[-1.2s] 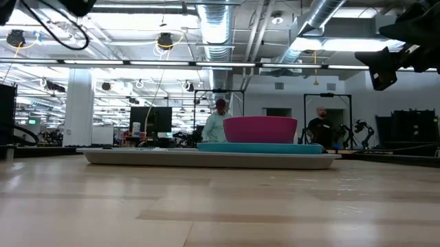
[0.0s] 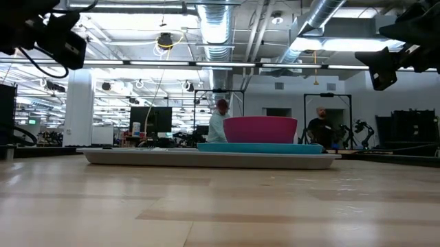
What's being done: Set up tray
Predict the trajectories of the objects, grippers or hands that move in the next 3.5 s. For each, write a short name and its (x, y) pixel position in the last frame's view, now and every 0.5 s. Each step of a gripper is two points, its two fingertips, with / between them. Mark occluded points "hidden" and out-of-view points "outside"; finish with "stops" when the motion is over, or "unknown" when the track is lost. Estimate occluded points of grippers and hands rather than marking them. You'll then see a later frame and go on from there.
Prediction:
robot's left gripper: (77, 11)/outside (82, 33)/(67, 25) (104, 49)/(94, 43) stops

